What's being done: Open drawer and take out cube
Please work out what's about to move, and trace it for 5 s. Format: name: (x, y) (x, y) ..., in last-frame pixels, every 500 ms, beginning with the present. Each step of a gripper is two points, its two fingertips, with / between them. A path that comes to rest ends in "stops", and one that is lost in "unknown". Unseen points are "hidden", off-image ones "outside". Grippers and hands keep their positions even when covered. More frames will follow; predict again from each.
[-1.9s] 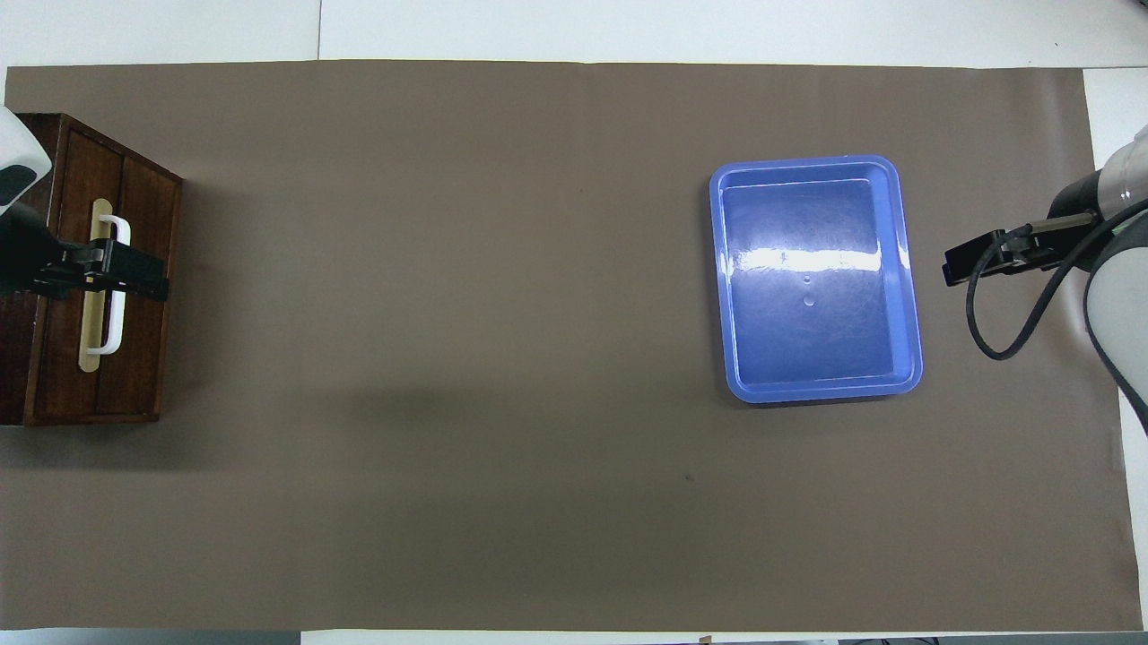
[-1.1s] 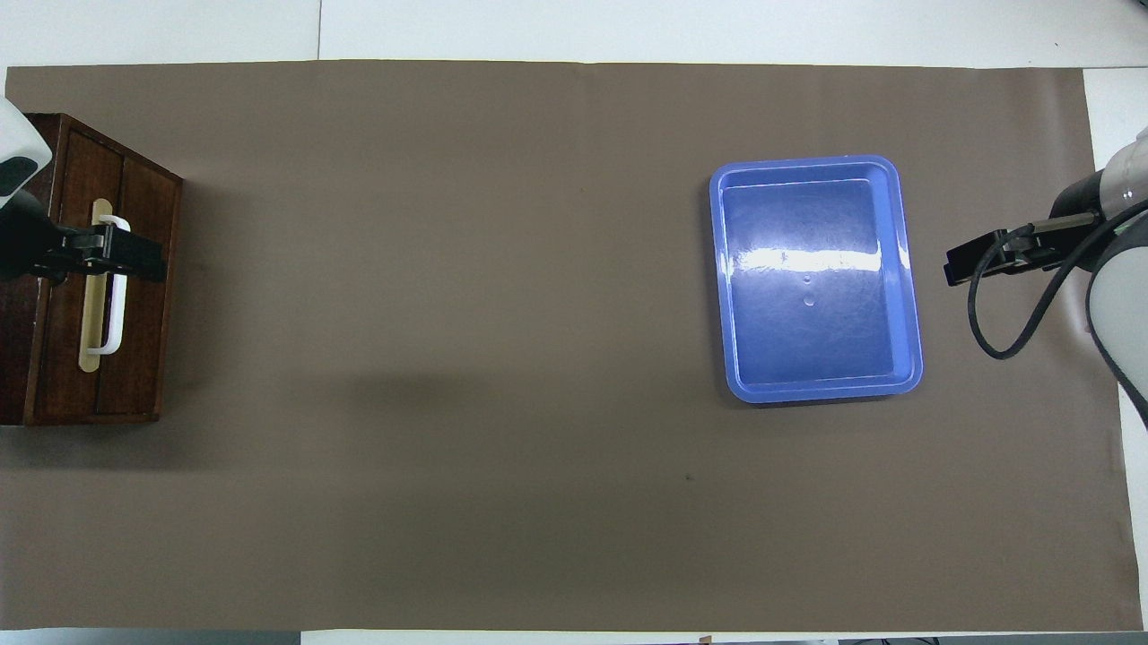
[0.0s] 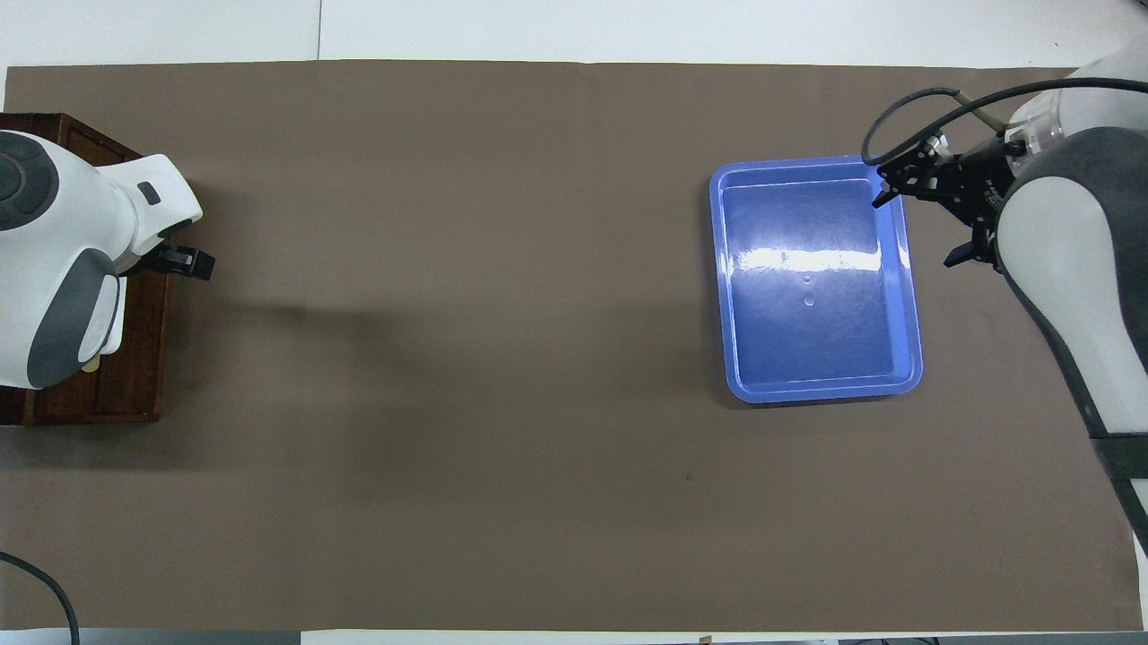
wooden drawer with white handle: (39, 278) (39, 278) (39, 278) (90, 278) (116, 278) (127, 278) stops
robot's left gripper: (188, 263)/(104, 243) (185, 273)/(104, 253) (197, 273)/(119, 254) (285, 266)/(209, 254) (305, 268)/(229, 258) (310, 267)/(233, 258) (278, 211)/(192, 226) (128, 178)/(64, 241) (97, 214)/(81, 291) (105, 241)/(102, 315) (120, 250)/(122, 316)
robot's right gripper: (956, 255)/(888, 203) (814, 262)/(778, 188) (732, 268)/(722, 192) (694, 293)/(686, 220) (685, 305)/(673, 231) (686, 305)/(672, 231) (685, 306)/(670, 233) (684, 306)/(669, 231) (652, 301)/(639, 224) (642, 306)/(627, 229) (637, 310)/(621, 233)

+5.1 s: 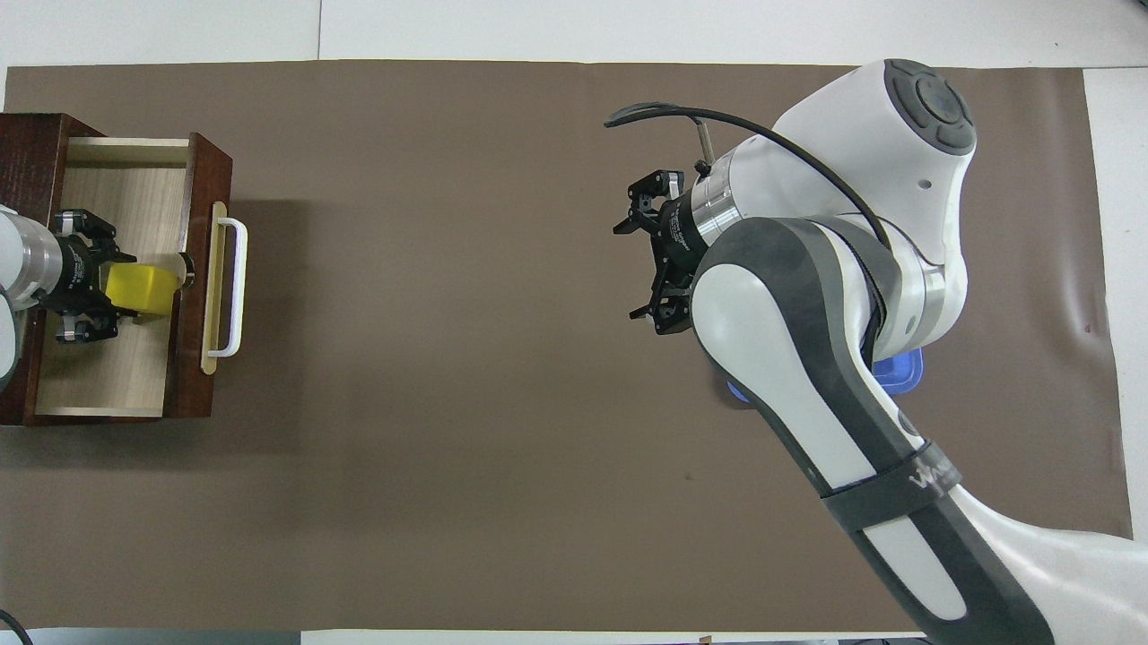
yellow cube: (142, 288) (131, 269) (256, 251) (433, 276) (468, 279) stops
robot's left gripper: (122, 255)/(123, 311) (101, 241)/(100, 286) (234, 229)/(240, 276) (416, 253)/(425, 300) (433, 257)/(447, 302) stops
robot's right gripper: (637, 310)/(621, 233) (636, 310)/(621, 233) (636, 309)/(621, 232) (636, 309)/(621, 232) (636, 309)/(621, 232) (620, 315)/(603, 238) (584, 314)/(560, 240) (540, 294)/(517, 223) (502, 310)/(481, 238) (485, 316)/(464, 247) (480, 299)/(468, 253)

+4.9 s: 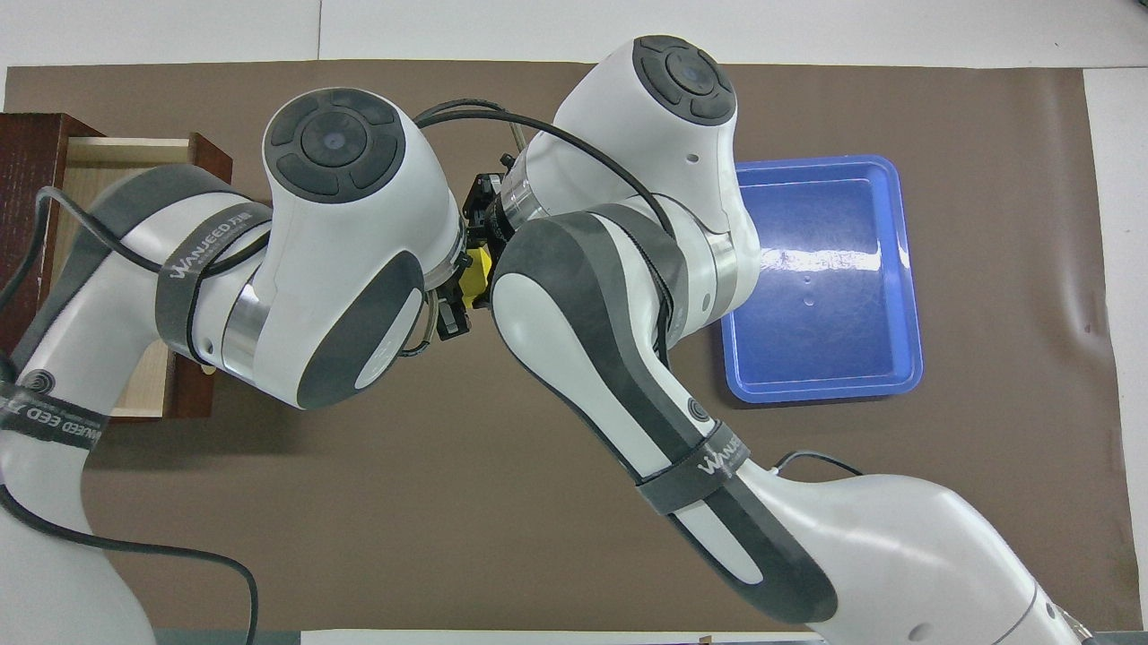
wooden drawer with white handle: (129, 278) (129, 278) (129, 278) (129, 278) (113, 278) (96, 278) (56, 278) (39, 278) stops
yellow cube: (472, 276) (470, 278) (612, 201) (828, 197) (816, 239) (790, 283) (776, 299) (769, 322) stops
robot's left gripper: (437, 263)/(453, 306) (409, 237)/(435, 308) (324, 232)/(327, 307) (250, 229)/(238, 301) (214, 222)/(198, 294) (145, 215)/(134, 288) (89, 214)/(76, 287) (92, 217)/(72, 289) (90, 229)/(29, 293) (107, 307)/(10, 344) (131, 320)/(28, 337)
robot's right gripper: (480, 299)/(468, 253) (485, 299)/(472, 253) (625, 219)/(618, 175) (848, 221)/(844, 181) (817, 287)/(809, 249) (792, 305)/(782, 268) (781, 323)/(771, 287) (777, 339)/(766, 303) (785, 339)/(778, 302) (784, 344)/(776, 304) (861, 331)/(836, 260)

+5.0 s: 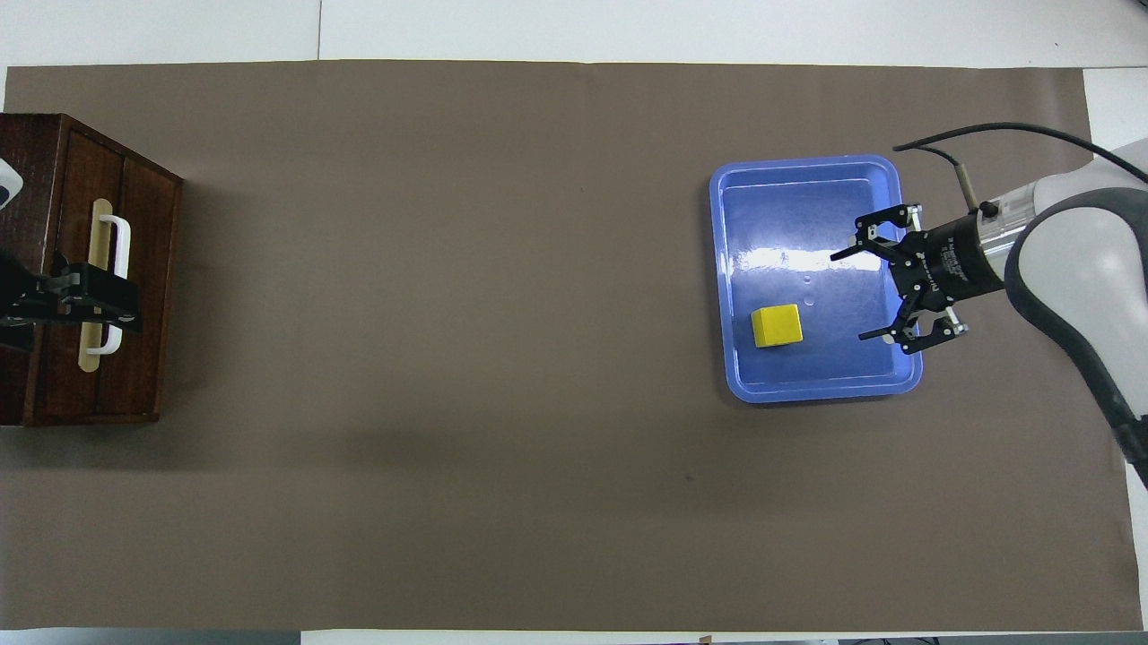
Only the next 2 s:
robot's left gripper: (129, 320)/(26, 338) (136, 318)/(34, 330) (136, 313)/(36, 318) (141, 306)/(42, 309) (148, 298)/(51, 298)
robot's right gripper: (851, 334)/(827, 263) (1029, 297)/(961, 234) (1121, 306)/(1020, 291) (1107, 305)/(1007, 303) (1099, 305)/(999, 304)

